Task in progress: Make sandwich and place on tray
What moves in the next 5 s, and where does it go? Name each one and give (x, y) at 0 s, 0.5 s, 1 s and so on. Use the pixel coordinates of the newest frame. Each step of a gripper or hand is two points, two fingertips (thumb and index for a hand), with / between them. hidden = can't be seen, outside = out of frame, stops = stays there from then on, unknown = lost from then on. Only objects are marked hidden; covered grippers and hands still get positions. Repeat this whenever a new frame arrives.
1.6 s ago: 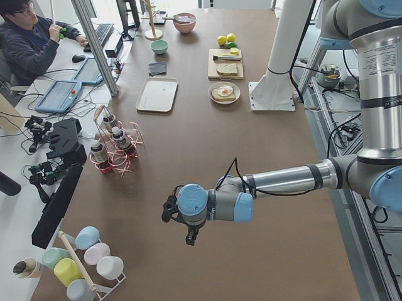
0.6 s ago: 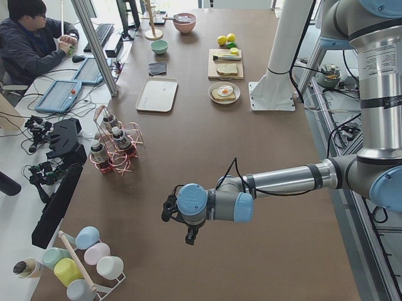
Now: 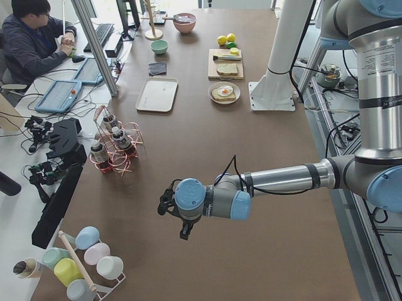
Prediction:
hand on the left: (67, 45)/(73, 48) (66, 39)/(72, 43) (65, 33)/(71, 38) (63, 28)/(70, 33) stops
robot's left gripper: (185, 230)/(193, 209) (168, 209)/(179, 190) (153, 171)/(167, 153) (161, 154)/(170, 137) (176, 131)/(181, 115) (188, 113)/(191, 98) (193, 108)/(196, 94) stops
robot's right gripper: (209, 8)/(207, 3) (205, 7)/(202, 2) (203, 7)/(199, 3) (199, 16)/(196, 13) (203, 32)/(203, 29) (216, 53)/(217, 49) (224, 60)/(224, 56) (231, 63)/(230, 59) (232, 65)/(232, 61) stops

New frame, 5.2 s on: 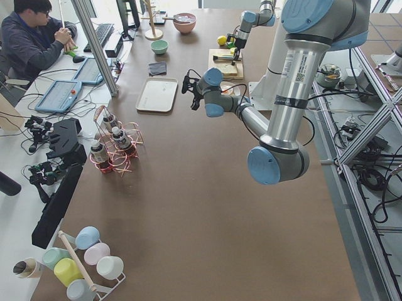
plain bread slice: (227, 69) (223, 65) (220, 61) (220, 64) (220, 67) (222, 73) (223, 80) (225, 87) stops
robot's right gripper: (232, 66)/(232, 66) (232, 64)/(232, 64) (225, 54)/(225, 54) (223, 53)/(223, 53) (226, 69)/(226, 69) (228, 80)/(228, 79) (229, 81)/(229, 81) (229, 81)/(229, 81) (233, 83)/(233, 83) (232, 84)/(231, 83) (225, 79)/(222, 75)

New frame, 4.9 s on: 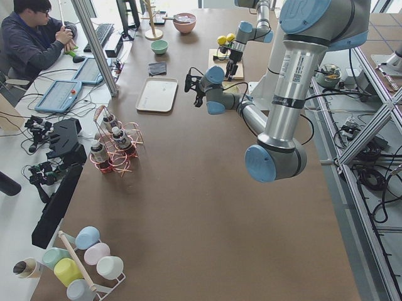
plain bread slice: (224, 90) hidden hidden (224, 90) (224, 90) (224, 90) (224, 90) (217, 86) (208, 82) (199, 77) (183, 76)
round white plate: (224, 93) (224, 93) (224, 93) (224, 93) (224, 93) (224, 93) (224, 93) (217, 89) (208, 85) (199, 80) (183, 80)
bread slice with fried egg: hidden hidden hidden (224, 93) (224, 93) (224, 93) (224, 93) (217, 90) (208, 85) (199, 81) (183, 80)
robot's left gripper: (195, 104)/(198, 89) (199, 107)/(201, 92) (208, 111)/(208, 97) (219, 110)/(219, 97) (224, 106)/(224, 100) (225, 105)/(225, 101) (225, 105)/(225, 103) (224, 102)/(224, 101) (215, 96)/(215, 96) (198, 92)/(198, 92) (177, 92)/(177, 91)
robot's right gripper: (227, 81)/(225, 77) (209, 69)/(208, 63) (193, 46)/(191, 39) (191, 31)/(189, 25) (193, 25)/(191, 20) (194, 24)/(192, 19) (194, 24)/(192, 19) (194, 25)/(192, 19) (196, 26)/(195, 20) (198, 23)/(197, 17) (199, 21)/(198, 15)

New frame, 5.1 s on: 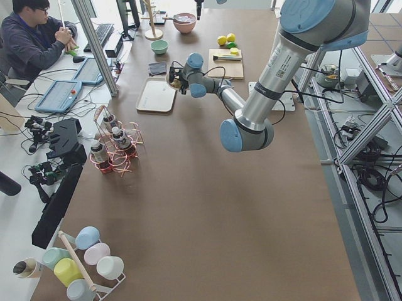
plain bread slice: (181, 77) (172, 80) (163, 83) (157, 85) stops
round white plate: (181, 80) (172, 83) (163, 86) (157, 88) stops
bread slice with fried egg: (181, 80) (172, 83) (163, 86) (157, 89) stops
robot's left gripper: (175, 92)/(175, 92) (158, 95)/(158, 95) (155, 98)/(155, 97) (156, 98)/(156, 97) (155, 99)/(156, 95) (157, 96)/(158, 90) (172, 95)/(174, 82) (174, 114)/(178, 101) (169, 161)/(178, 146) (170, 207)/(183, 190) (176, 223)/(187, 203)
robot's right gripper: (199, 21)/(198, 15) (199, 20)/(198, 14) (200, 20)/(199, 14) (200, 20)/(200, 14) (200, 21)/(200, 15) (200, 21)/(200, 15) (201, 16)/(201, 11) (208, 8)/(207, 2) stops

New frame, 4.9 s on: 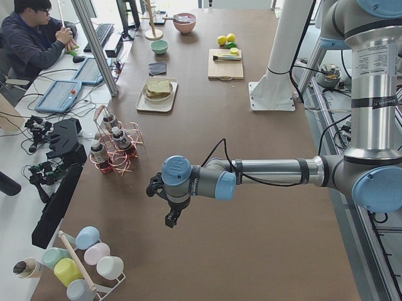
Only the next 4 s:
rod with green handle: (63, 25) (63, 25) (63, 25) (63, 25) (63, 25) (57, 25) (50, 26) (44, 26) (41, 26)
hand on the left: (64, 28)/(71, 33) (65, 28)/(72, 33) (65, 28)/(72, 33) (66, 28)/(73, 33) (67, 29)/(74, 33) (60, 33)/(67, 38) (52, 37)/(59, 43) (44, 41)/(51, 48) (45, 42)/(53, 48)
hand on the right: (68, 41)/(69, 48) (68, 42)/(69, 49) (68, 42)/(69, 49) (68, 42)/(69, 49) (67, 43)/(68, 49) (70, 38)/(72, 43) (74, 33)/(77, 36) (77, 28)/(82, 29) (88, 28)/(94, 27)
robot's left gripper: (174, 223)/(186, 204) (184, 228)/(192, 206) (188, 234)/(195, 210) (188, 233)/(195, 210) (187, 232)/(194, 208) (188, 229)/(194, 205) stops

